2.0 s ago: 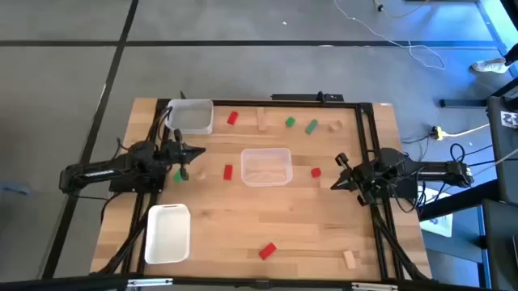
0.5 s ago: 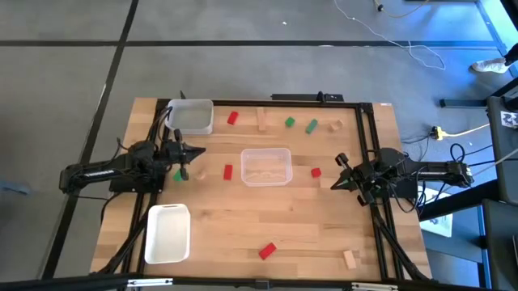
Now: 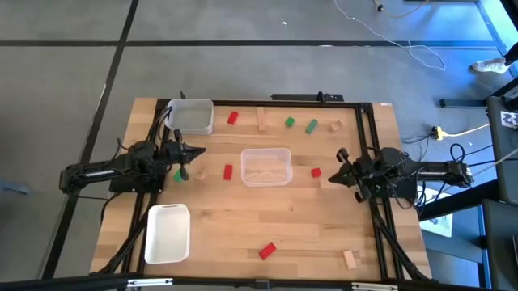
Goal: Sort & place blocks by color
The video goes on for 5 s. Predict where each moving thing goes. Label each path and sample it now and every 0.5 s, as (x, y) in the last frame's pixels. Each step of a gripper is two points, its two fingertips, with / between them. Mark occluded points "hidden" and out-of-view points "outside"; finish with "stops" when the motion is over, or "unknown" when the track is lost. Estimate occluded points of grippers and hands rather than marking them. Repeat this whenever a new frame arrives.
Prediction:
robot's left gripper: (206, 151)/(206, 151) (206, 151)/(206, 151) (206, 151)/(206, 151) (206, 151)/(206, 151) (206, 150)/(206, 150) (203, 145)/(203, 145) (206, 138)/(206, 138) (215, 132)/(215, 132) stops
robot's right gripper: (328, 181)/(328, 180) (326, 161)/(326, 161) (328, 160)/(328, 158) (320, 154)/(325, 148) (324, 145)/(333, 141) (326, 140)/(335, 136) (326, 132)/(335, 128) (328, 127)/(336, 124) (327, 131)/(336, 127) (331, 129)/(333, 128) (330, 134)/(331, 133)

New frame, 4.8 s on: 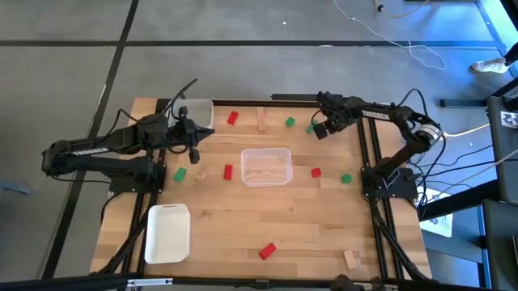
robot's left gripper: (215, 131)/(215, 131) (214, 131)/(214, 131) (214, 131)/(214, 131) (214, 144)/(214, 144) (217, 151)/(217, 151) (217, 151)/(217, 151) (217, 151)/(217, 151) (217, 151)/(217, 151) (217, 150)/(217, 150) stops
robot's right gripper: (331, 130)/(333, 129) (314, 133)/(315, 132) (291, 151)/(291, 149) (278, 166)/(278, 164) (276, 174)/(276, 172) (276, 176)/(275, 171) (270, 170)/(270, 164) (273, 168)/(273, 162) (275, 167)/(275, 164) (290, 170)/(288, 162) (308, 174)/(307, 166)

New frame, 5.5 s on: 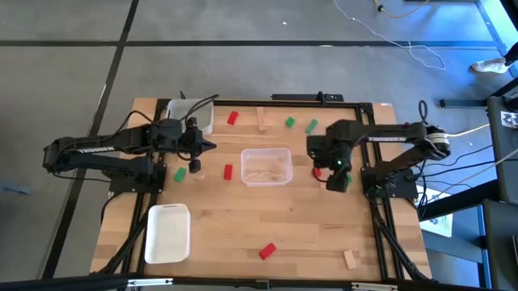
robot's left gripper: (217, 146)/(217, 146) (216, 141)/(216, 141) (216, 142)/(216, 142) (217, 141)/(217, 141) (219, 137)/(219, 137) (221, 141)/(221, 141) (227, 155)/(227, 155) (229, 155)/(229, 155) (230, 152)/(230, 152) stops
robot's right gripper: (339, 190)/(341, 183) (356, 211)/(363, 207) (357, 238)/(365, 233) (358, 247)/(367, 243) (344, 259)/(352, 255) (345, 259)/(353, 255) (345, 260)/(353, 257) (345, 257)/(352, 254) (338, 247)/(343, 244) (324, 221)/(330, 218) (294, 175)/(298, 170)

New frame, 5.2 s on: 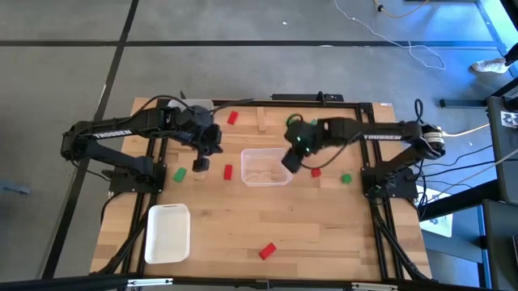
robot's left gripper: (222, 152)/(222, 152) (217, 155)/(217, 155) (217, 156)/(217, 156) (216, 156)/(216, 156) (216, 156)/(216, 156) (218, 156)/(218, 156) (216, 151)/(218, 159) (209, 150)/(212, 163) (204, 152)/(211, 164) (195, 164)/(204, 174) (202, 170)/(211, 179)
robot's right gripper: (285, 157)/(289, 152) (265, 156)/(267, 151) (263, 163)/(265, 157) (263, 164)/(266, 156) (262, 163)/(264, 155) (259, 162)/(261, 154) (257, 162)/(260, 154) (257, 162)/(260, 154) (256, 163)/(258, 155) (251, 156)/(252, 146) (253, 151)/(253, 141)

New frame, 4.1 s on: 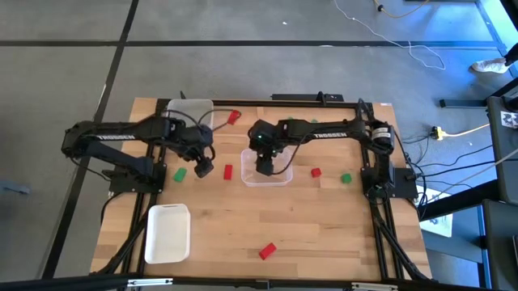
wooden arch block: (201, 173) hidden hidden hidden hidden hidden hidden hidden (257, 173) stops
robot's left gripper: (202, 156)/(210, 167) (196, 166)/(206, 176) (201, 170)/(210, 180) (198, 173)/(207, 182) (200, 175)/(204, 179) (211, 173)/(213, 175) (231, 162)/(231, 165) (253, 166)/(253, 169) (256, 169)/(257, 172) (256, 168)/(257, 173) (242, 160)/(243, 165)
robot's right gripper: (255, 164)/(256, 156) (251, 153)/(251, 143) (255, 155)/(254, 145) (256, 158)/(254, 147) (256, 158)/(254, 147) (263, 164)/(261, 155) (280, 166)/(279, 157) (289, 157)/(289, 147) stops

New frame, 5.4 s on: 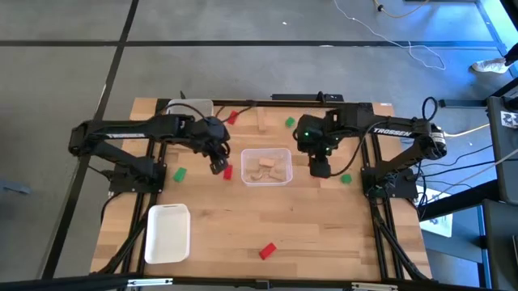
robot's left gripper: (227, 152)/(229, 157) (216, 146)/(218, 151) (216, 146)/(218, 150) (214, 148)/(217, 152) (212, 148)/(215, 153) (211, 139)/(214, 143) (207, 127)/(211, 131) (216, 131)/(219, 135) (216, 128)/(220, 132) (219, 132)/(222, 136) (223, 143)/(227, 147)
robot's right gripper: (309, 167)/(309, 157) (314, 173)/(313, 164) (316, 177)/(314, 168) (317, 179)/(314, 170) (315, 179)/(313, 172) (306, 168)/(306, 162) (287, 140)/(288, 134) (268, 123)/(269, 115) stops

